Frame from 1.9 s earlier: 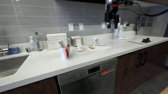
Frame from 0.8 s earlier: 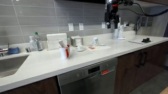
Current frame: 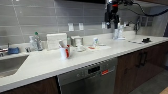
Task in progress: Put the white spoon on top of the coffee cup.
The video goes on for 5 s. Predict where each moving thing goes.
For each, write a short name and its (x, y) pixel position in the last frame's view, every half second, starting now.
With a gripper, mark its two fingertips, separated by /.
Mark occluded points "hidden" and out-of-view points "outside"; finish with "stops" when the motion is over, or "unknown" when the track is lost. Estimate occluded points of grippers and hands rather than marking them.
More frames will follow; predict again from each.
gripper: (116, 29)/(110, 29) (115, 29)/(109, 29) (107, 31)/(105, 33) (102, 37)/(100, 39) (100, 40)/(98, 42) (99, 39)/(97, 42) (97, 42)/(94, 44) (96, 44)/(93, 46) (94, 46)/(92, 48) (94, 47)/(92, 48) (93, 47)/(93, 47)

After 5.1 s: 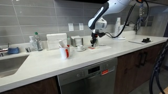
white plastic spoon: (92, 48) (92, 48) (92, 48) (92, 48) (92, 48) (92, 47) (91, 39) (94, 34) (94, 35) (95, 35) (95, 36)
gripper: (93, 47)/(93, 47) (93, 45)/(92, 45) (93, 46)/(92, 47) (93, 47)/(92, 48) (93, 48)/(93, 48) (93, 47)/(93, 47) (92, 40)/(92, 40) (95, 35)/(95, 35) (96, 35)/(95, 35) (96, 35)/(96, 36) (96, 37)/(96, 37)

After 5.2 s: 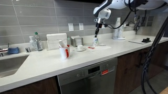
gripper: (96, 37)/(96, 38) (96, 38)/(95, 38) (95, 38)/(95, 38) (95, 38)/(95, 38) (95, 37)/(95, 38) (95, 37)/(95, 37) (95, 37)/(95, 38) (95, 37)/(95, 38) (95, 37)/(95, 38) (95, 35)/(95, 35) (99, 30)/(98, 30)

